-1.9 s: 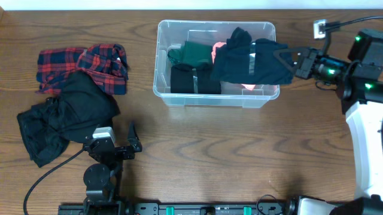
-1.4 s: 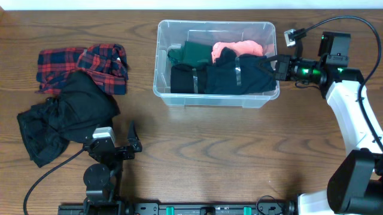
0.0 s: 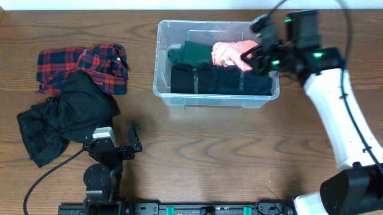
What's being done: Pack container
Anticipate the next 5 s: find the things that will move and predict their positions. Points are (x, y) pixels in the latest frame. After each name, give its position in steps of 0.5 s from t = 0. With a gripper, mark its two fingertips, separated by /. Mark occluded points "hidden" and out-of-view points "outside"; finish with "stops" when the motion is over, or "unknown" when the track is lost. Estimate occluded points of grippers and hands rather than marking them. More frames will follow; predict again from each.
robot's left gripper: (102, 120)/(134, 119) (102, 120)/(134, 119) (102, 120)/(134, 119) (102, 120)/(134, 119) (102, 120)/(134, 119) (101, 120)/(134, 119) (103, 121)/(135, 120) (81, 103)/(120, 99) (99, 92)/(132, 90) (97, 96)/(126, 92) (90, 100)/(117, 97)
robot's right gripper: (240, 58)/(240, 58) (241, 86)/(241, 86) (242, 93)/(242, 93) (242, 87)/(242, 87) (243, 49)/(271, 41) (326, 36)/(358, 48) (359, 42)/outside stops

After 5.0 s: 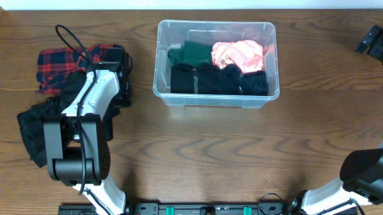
loose black garment: (68, 117) (66, 120) (65, 124) (75, 92) (65, 61) (96, 55) (138, 54) (180, 54) (179, 58) (192, 62) (210, 65)
robot's left gripper: (90, 100)/(117, 97) (90, 108)/(115, 107) (90, 118)/(92, 118) (91, 85)/(93, 85) (79, 63)/(80, 63) (117, 34)/(118, 33) (151, 7)/(152, 7) (190, 38)/(191, 39) (185, 44)/(186, 45) (193, 50)/(194, 51) (195, 35)/(214, 54)

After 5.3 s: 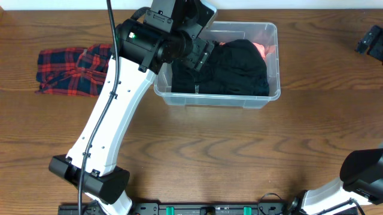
robot's left gripper: (197, 29)/(218, 45) (207, 44)/(214, 49) (204, 64)/(209, 66) (201, 61)/(211, 65) (158, 29)/(190, 39) (109, 33)/(141, 37) (113, 43)/(139, 47) (113, 48)/(137, 52) (110, 50)/(135, 51) (111, 57)/(134, 57) (108, 59)/(130, 60)

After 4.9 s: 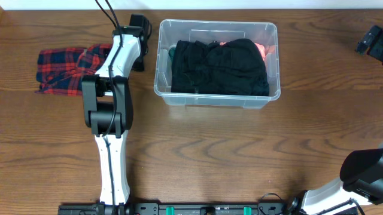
red plaid shirt: (83, 70) (81, 71) (81, 69) (90, 56) (107, 43) (151, 45) (169, 55) (172, 59) (186, 63) (201, 68) (209, 70)
robot's left gripper: (108, 59)/(131, 61) (104, 61)/(122, 63) (109, 68)/(110, 69) (97, 34)/(97, 34) (107, 26)/(108, 26) (160, 29)/(161, 29) (179, 43)/(180, 44) (183, 46)/(184, 46) (198, 43)/(202, 43) (243, 41)/(259, 46) (197, 60)/(212, 65)

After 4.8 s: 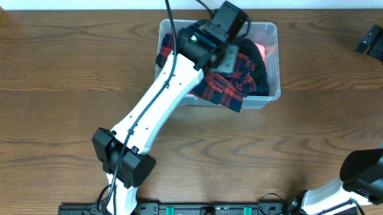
loose black garment: (221, 67) (221, 67) (221, 67) (221, 67) (224, 64) (226, 62) (226, 62) (226, 61) (227, 59) (227, 57) (225, 60)
red plaid shirt: (209, 70) (209, 70) (209, 70) (209, 69) (218, 66) (220, 63) (220, 63) (220, 63) (223, 61) (224, 59) (220, 62)
clear plastic bin: (218, 63) (218, 63) (218, 63) (218, 63) (222, 60) (224, 57) (224, 57) (224, 57) (225, 56) (225, 54) (223, 57)
pink garment: (240, 57) (240, 57) (240, 57) (240, 57) (242, 53) (243, 49) (243, 49) (243, 49) (244, 48) (245, 46) (243, 49)
robot's left gripper: (221, 49)/(237, 53) (187, 75)/(202, 80) (196, 91)/(210, 97) (209, 85)/(223, 91) (231, 76)/(244, 82) (235, 72)/(248, 78) (238, 51)/(253, 57) (227, 46)/(242, 52) (229, 55)/(243, 59) (227, 57)/(241, 60) (201, 52)/(224, 57)

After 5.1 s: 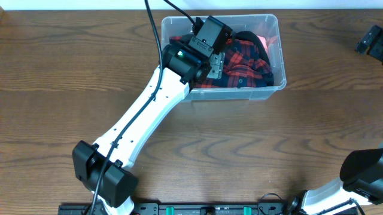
robot's left gripper: (197, 51)/(222, 56) (165, 46)/(206, 53) (103, 86)/(151, 95) (67, 89)/(118, 86) (61, 83)/(101, 72) (94, 109)/(128, 108) (102, 117)/(133, 116) stops
robot's right gripper: (359, 43)/outside (359, 43)/outside (359, 43)/outside (359, 43)/outside (359, 43)/outside (359, 43)/outside (359, 43)/outside (359, 43)/outside (359, 43)/outside (359, 43)/outside (331, 28)/(368, 38)

